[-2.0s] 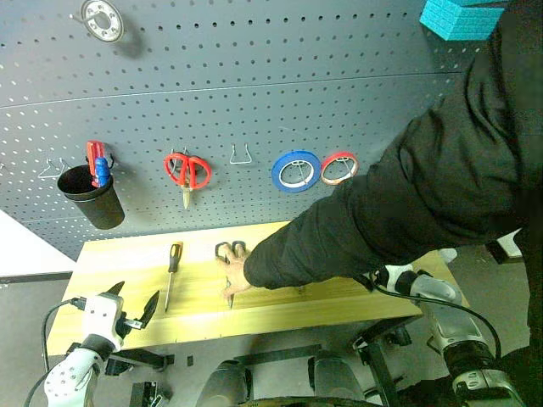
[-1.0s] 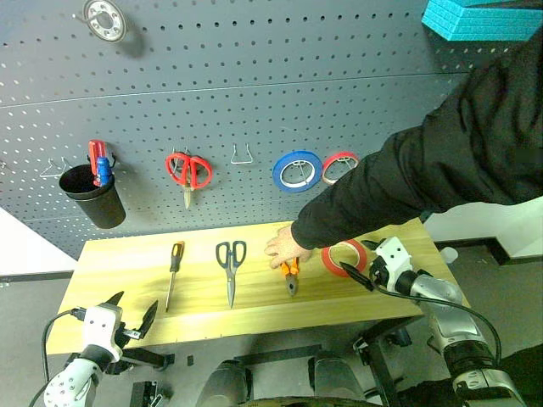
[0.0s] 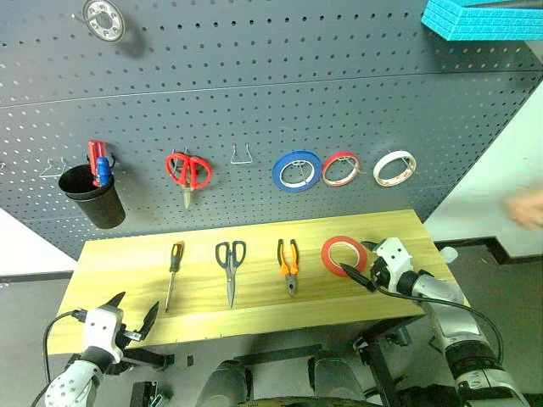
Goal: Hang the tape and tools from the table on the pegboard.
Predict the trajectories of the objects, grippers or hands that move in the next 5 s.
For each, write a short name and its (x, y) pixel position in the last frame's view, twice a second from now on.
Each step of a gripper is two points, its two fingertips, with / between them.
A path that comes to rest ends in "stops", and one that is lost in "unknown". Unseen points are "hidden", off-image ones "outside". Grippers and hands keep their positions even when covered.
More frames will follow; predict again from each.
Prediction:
wide red tape roll: (344, 256) (344, 256) (344, 256) (342, 256) (339, 255) (347, 258) (350, 225) (356, 191) (353, 173) (344, 172) (336, 170)
left gripper: (126, 291)/(160, 301) (136, 288)/(167, 304) (170, 289)/(195, 312) (184, 292)/(207, 318) (187, 296)/(210, 324) (191, 294)/(212, 324) (203, 263)/(226, 293) (219, 246)/(242, 279) (226, 236)/(248, 270) (210, 244)/(233, 273) (194, 251)/(217, 276)
right gripper: (339, 263)/(361, 242) (337, 271)/(351, 246) (333, 280)/(344, 253) (335, 283)/(343, 260) (340, 277)/(344, 261) (344, 276)/(348, 268) (342, 250)/(347, 240) (345, 219)/(350, 208) (340, 207)/(346, 194) (329, 234)/(337, 210) (317, 261)/(327, 226)

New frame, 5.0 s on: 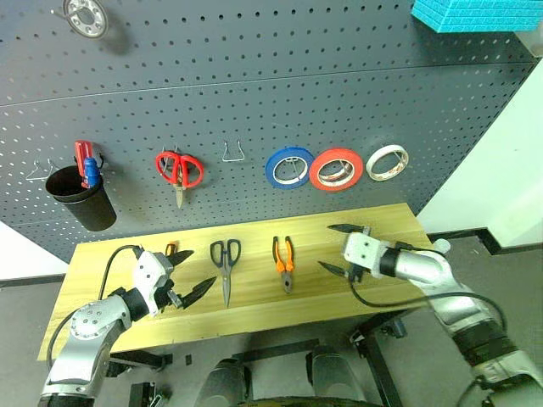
wide red tape roll: (336, 170) (336, 170) (327, 167) (317, 165) (317, 162) (319, 158) (321, 156) (324, 154) (323, 155) (322, 155) (312, 154)
orange-handled pliers: (283, 264) (283, 264) (277, 263) (272, 263) (271, 261) (272, 258) (265, 256) (244, 247) (215, 192) (176, 98) (170, 87)
blue-handled scissors: (226, 269) (225, 269) (219, 270) (213, 272) (212, 270) (212, 267) (212, 266) (214, 265) (213, 265) (210, 265) (206, 266)
black and orange screwdriver: (167, 274) (166, 274) (160, 277) (153, 282) (152, 280) (151, 277) (151, 276) (152, 275) (150, 275) (148, 276) (144, 278)
left gripper: (194, 251)/(217, 276) (182, 256)/(203, 280) (177, 259)/(198, 283) (173, 265)/(194, 288) (166, 275)/(187, 299) (161, 281)/(183, 306) (159, 280)/(181, 304) (151, 275)/(176, 297) (142, 254)/(171, 274) (148, 216)/(180, 235) (160, 215)/(191, 233)
right gripper: (317, 261)/(327, 226) (279, 264)/(286, 236) (267, 271)/(268, 239) (263, 271)/(262, 240) (263, 268)/(264, 243) (264, 263)/(270, 249) (259, 261)/(267, 255) (239, 256)/(247, 246) (215, 210)/(226, 194) (176, 127)/(193, 108) (168, 115)/(187, 97)

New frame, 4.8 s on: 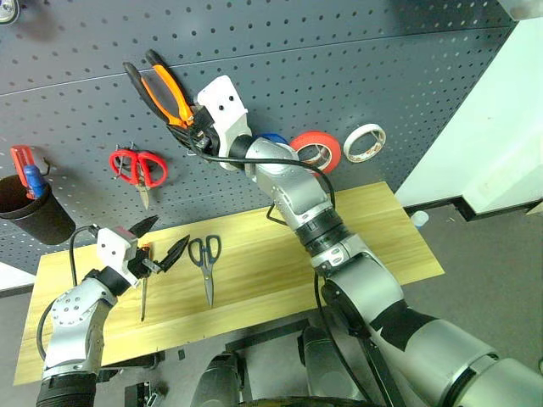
orange-handled pliers: (168, 98) (173, 71) (175, 79) (179, 86) (198, 95) (208, 95) (196, 100) (194, 104) (187, 104) (175, 100) (169, 93)
left gripper: (159, 215)/(190, 234) (162, 214)/(193, 232) (143, 214)/(176, 233) (126, 216)/(161, 234) (124, 218)/(160, 236) (121, 225)/(158, 243) (118, 236)/(154, 252) (116, 241)/(153, 257) stops
right gripper: (167, 125)/(185, 107) (170, 99)/(190, 83) (172, 107)/(192, 90) (176, 114)/(195, 97) (190, 118)/(211, 104) (198, 116)/(219, 104) (189, 124)/(210, 110) (188, 129)/(209, 114) (182, 129)/(203, 113) (171, 127)/(194, 109) (165, 121)/(189, 103)

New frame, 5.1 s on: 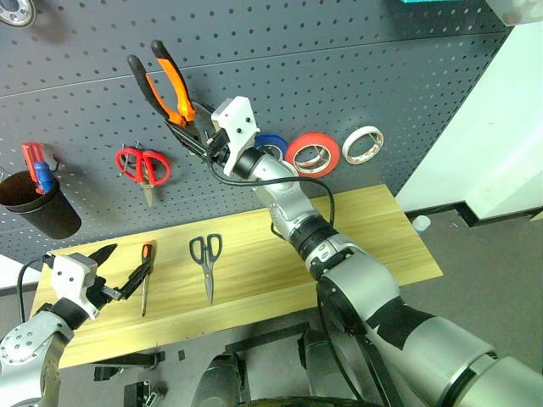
wide red tape roll: (312, 156) (312, 156) (312, 154) (316, 151) (320, 148) (322, 147) (322, 147) (334, 151) (338, 153) stops
orange-handled pliers: (168, 92) (166, 89) (173, 94) (177, 103) (180, 112) (186, 119) (198, 116) (215, 117) (222, 118) (227, 118) (227, 118)
blue-handled scissors: (207, 265) (207, 265) (207, 264) (208, 261) (208, 258) (209, 257) (210, 257) (217, 256) (220, 255) stops
black and orange screwdriver: (146, 276) (146, 276) (145, 275) (146, 271) (146, 268) (147, 266) (148, 265) (155, 261) (160, 259) stops
left gripper: (118, 243)/(154, 259) (118, 244)/(154, 259) (122, 245)/(156, 263) (126, 243)/(160, 261) (130, 242)/(164, 260) (130, 236)/(164, 255) (125, 228)/(160, 248) (114, 239)/(153, 255) (157, 250)/(193, 261) (194, 253)/(225, 261) (203, 252)/(230, 257)
right gripper: (165, 120)/(188, 102) (163, 116)/(186, 100) (169, 120)/(191, 103) (167, 123)/(191, 102) (166, 127)/(191, 102) (172, 146)/(204, 109) (202, 179)/(230, 138) (234, 199)/(259, 158) (263, 211)/(286, 171) (280, 232)/(296, 193) (294, 264)/(303, 228)

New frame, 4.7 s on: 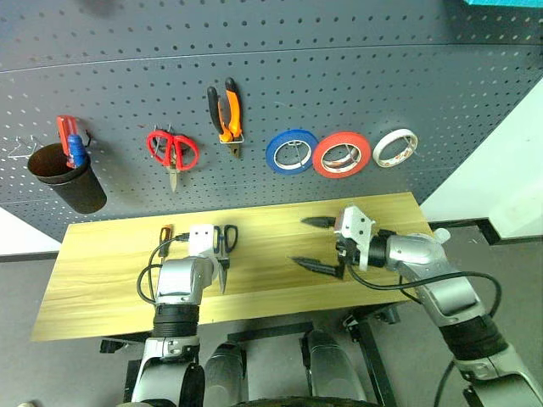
blue-handled scissors: (221, 255) (222, 255) (222, 255) (218, 253) (216, 248) (216, 248) (209, 249) (206, 237) (183, 217) (155, 194) (152, 183)
left gripper: (200, 253)/(229, 259) (204, 252)/(230, 256) (209, 251)/(231, 253) (215, 252)/(223, 252) (213, 246)/(220, 247) (212, 247)/(219, 248) (205, 251)/(211, 253) (204, 241)/(210, 242) (187, 225)/(192, 227) (165, 206)/(171, 208) (163, 194)/(169, 196)
right gripper: (289, 258)/(300, 220) (297, 268)/(305, 232) (305, 279)/(311, 244) (305, 276)/(310, 241) (305, 272)/(310, 236) (305, 270)/(310, 232) (305, 271)/(310, 232) (297, 266)/(301, 225) (294, 257)/(299, 211) (290, 253)/(294, 202) (288, 252)/(294, 202)

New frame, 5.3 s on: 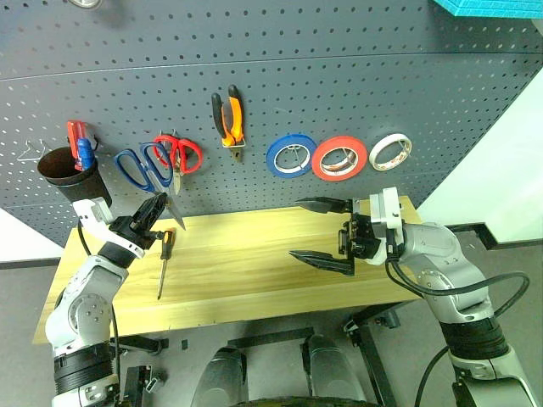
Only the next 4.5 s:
blue-handled scissors: (151, 181) (158, 175) (160, 175) (158, 172) (161, 171) (164, 171) (161, 171) (159, 171) (161, 171) (165, 170)
black and orange screwdriver: (165, 260) (162, 261) (161, 262) (161, 263) (161, 263) (161, 263) (146, 283) (144, 262) (93, 207) (28, 146)
left gripper: (162, 192)/(167, 193) (147, 223)/(162, 222) (134, 256)/(158, 253) (147, 248)/(169, 249) (154, 247)/(173, 249) (156, 250)/(165, 251) (143, 269)/(149, 271) (142, 253)/(148, 256) (87, 193)/(93, 198) (17, 125)/(24, 132)
right gripper: (288, 252)/(294, 202) (291, 252)/(297, 204) (291, 255)/(298, 208) (293, 264)/(298, 217) (294, 268)/(298, 221) (294, 268)/(298, 221) (294, 267)/(299, 221) (291, 264)/(295, 217) (290, 251)/(295, 202) (290, 235)/(297, 185)

